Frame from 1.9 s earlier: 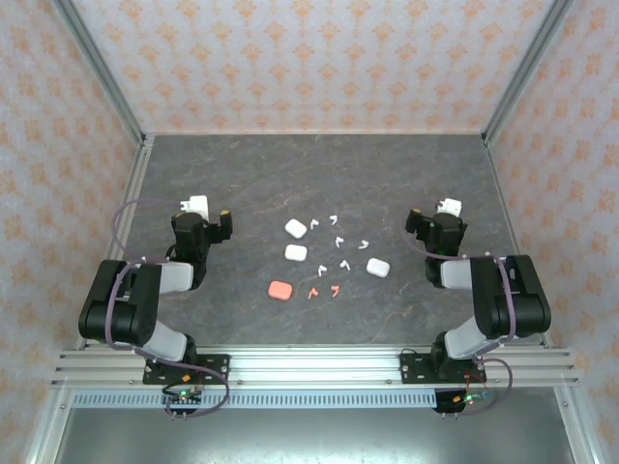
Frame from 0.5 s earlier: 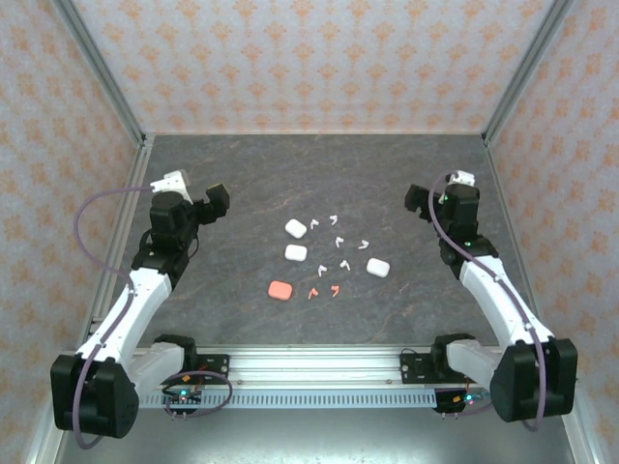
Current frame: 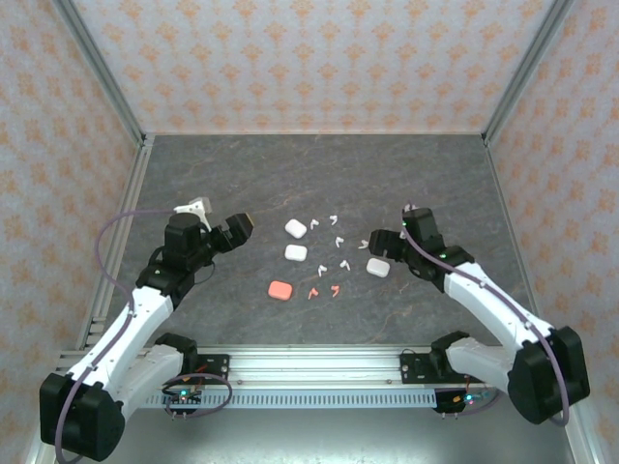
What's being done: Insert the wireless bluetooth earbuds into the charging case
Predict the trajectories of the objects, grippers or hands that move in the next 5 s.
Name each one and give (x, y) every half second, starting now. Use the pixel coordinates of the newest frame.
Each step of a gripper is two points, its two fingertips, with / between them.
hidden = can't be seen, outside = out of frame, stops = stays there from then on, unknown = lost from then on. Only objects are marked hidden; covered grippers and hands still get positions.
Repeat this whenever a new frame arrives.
white charging case: (378, 268) (378, 268) (378, 268) (378, 268) hidden hidden (346, 211) (332, 219) (330, 220) (330, 218) (324, 223)
robot's left gripper: (219, 230)/(247, 219) (222, 232)/(249, 221) (222, 232)/(249, 221) (222, 232)/(249, 221) (223, 232)/(250, 221) (230, 217)/(258, 210) (266, 199)/(284, 203) (312, 220)/(326, 226) (322, 224)/(331, 228) (327, 223)/(331, 225) (314, 225)/(317, 228)
robot's right gripper: (376, 239)/(405, 244) (366, 252)/(392, 255) (363, 256)/(386, 259) (361, 270)/(383, 270) (367, 273)/(382, 272) (365, 249)/(378, 247) (344, 219)/(353, 207) (331, 229)/(337, 215) (331, 229)/(336, 214) (330, 229)/(336, 213) (339, 240)/(359, 203)

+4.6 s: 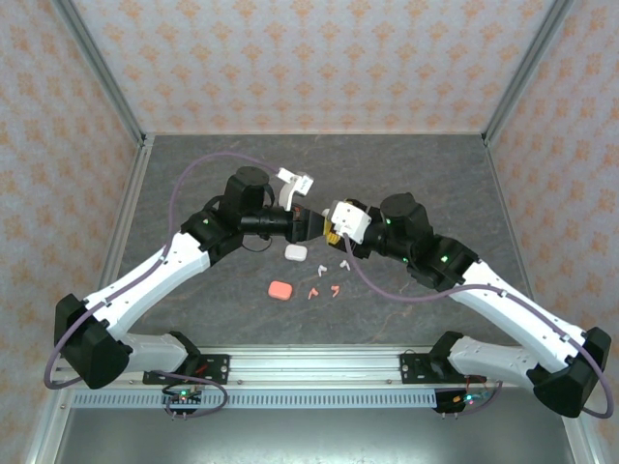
white charging case: (330, 218) (322, 225) (315, 232) (312, 234) stops
robot's left gripper: (328, 222)/(331, 224) (310, 228)/(312, 231) (307, 235)/(309, 240) (307, 233)/(309, 238) (307, 235)/(310, 240) (298, 245)/(300, 250) (298, 243)/(300, 248) (298, 243)/(300, 248) (299, 244)/(301, 249) (299, 244)/(301, 249) (303, 241)/(306, 246)
robot's right gripper: (329, 231)/(338, 210) (341, 241)/(362, 206) (326, 238)/(341, 212) (324, 228)/(340, 203) (329, 217)/(347, 193) (350, 211)/(367, 209) (335, 232)/(347, 231) (330, 235)/(341, 233) (332, 238)/(341, 236) (337, 242)/(341, 241) (345, 209)/(349, 209)

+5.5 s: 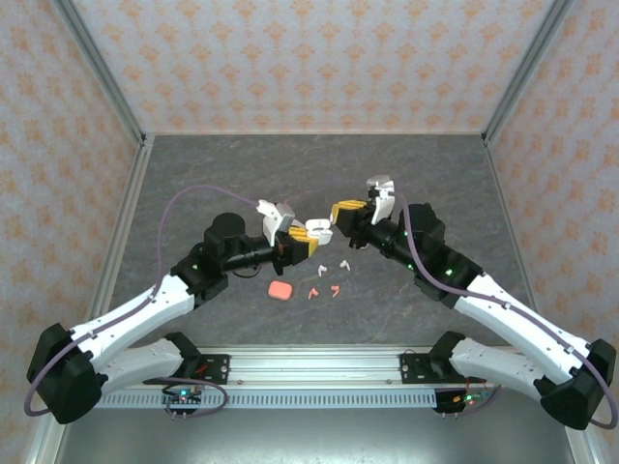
white earbud: (332, 218) hidden hidden hidden hidden hidden hidden (312, 236) stops
robot's right gripper: (336, 206)/(339, 205) (317, 214)/(320, 212) (317, 219)/(321, 217) (315, 224)/(318, 221) (312, 214)/(324, 207) (347, 192)/(364, 192) (367, 220)/(380, 223) (363, 239)/(376, 242) (359, 241)/(374, 243) (365, 248)/(377, 249) (364, 243)/(377, 243)

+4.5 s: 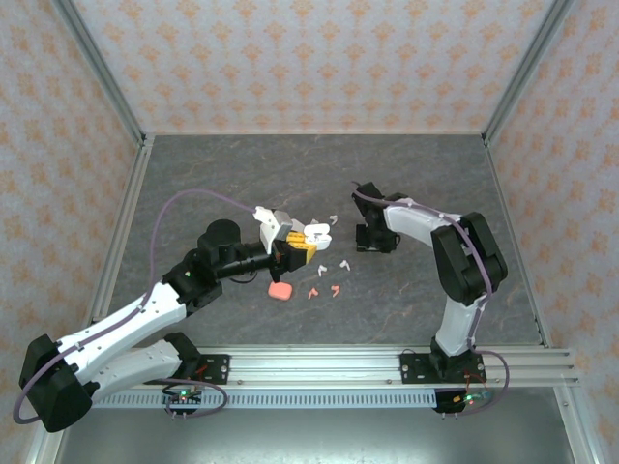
white charging case: (317, 236) (317, 236) (316, 235) (315, 235) (322, 233) (329, 231) (329, 230) (329, 230) stops
white earbud: (311, 237) (311, 237) (310, 236) (309, 236) (316, 233) (323, 231) stops
white earbud: (368, 248) (368, 247) (368, 247) (368, 246) hidden hidden hidden (333, 224) (333, 228) hidden (331, 227)
robot's left gripper: (312, 242)/(315, 246) (312, 241)/(314, 245) (310, 241)/(313, 245) (310, 241)/(313, 245) (315, 237)/(317, 241) (324, 237)/(327, 241) (325, 236)/(328, 239) (325, 236)/(328, 239) (325, 236)/(327, 239) stops
robot's right gripper: (365, 249)/(377, 249) (364, 243)/(377, 243) (362, 243)/(373, 244) (364, 241)/(370, 241) (366, 214)/(372, 214) (353, 202)/(359, 200) (336, 213)/(342, 210) (337, 220)/(343, 218) (334, 225)/(341, 222) (331, 225)/(344, 220) (337, 213)/(363, 205)

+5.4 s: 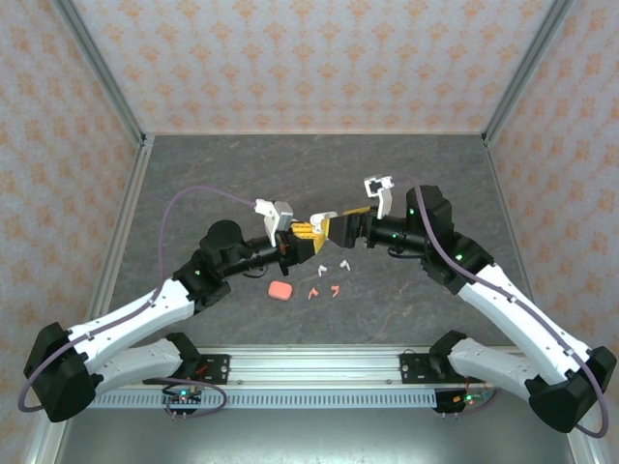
white charging case: (324, 225) (324, 228) (324, 231) (324, 235) (314, 220) (308, 209) (308, 206) (308, 202) hidden hidden hidden
robot's left gripper: (321, 232)/(323, 236) (323, 235)/(325, 239) (323, 235)/(325, 240) (323, 237)/(325, 241) (319, 235)/(322, 238) (302, 200)/(305, 201) (306, 202)/(310, 202) (303, 202)/(309, 201) (289, 204)/(303, 202) (263, 190)/(281, 188) (219, 220)/(247, 215)
robot's right gripper: (324, 223)/(344, 216) (319, 220)/(331, 214) (323, 219)/(333, 214) (324, 223)/(335, 217) (332, 217)/(347, 211) (351, 207)/(378, 205) (361, 209)/(390, 210) (362, 212)/(392, 215) (358, 220)/(390, 223) (325, 231)/(359, 225) (300, 252)/(328, 237)

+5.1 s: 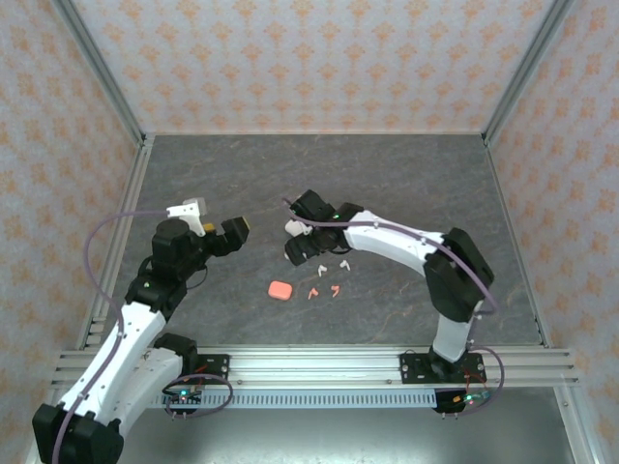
white charging case: (296, 252) hidden hidden hidden hidden (309, 218) (309, 217) (309, 216) (309, 216) (305, 218) (301, 220)
robot's left gripper: (213, 225)/(243, 219) (204, 239)/(235, 231) (203, 239)/(234, 231) (203, 240)/(234, 232) (211, 233)/(240, 228) (251, 208)/(269, 207) (287, 215)/(300, 215) (297, 216)/(304, 216) (303, 218)/(308, 219) (300, 216)/(303, 217) (290, 223)/(293, 225)
robot's right gripper: (296, 253)/(322, 238) (287, 259)/(306, 244) (289, 262)/(303, 250) (293, 263)/(304, 252) (300, 248)/(312, 237) (308, 221)/(319, 207) (306, 221)/(316, 206) (306, 221)/(315, 206) (306, 222)/(316, 207) (315, 230)/(335, 202) (326, 226)/(345, 202)

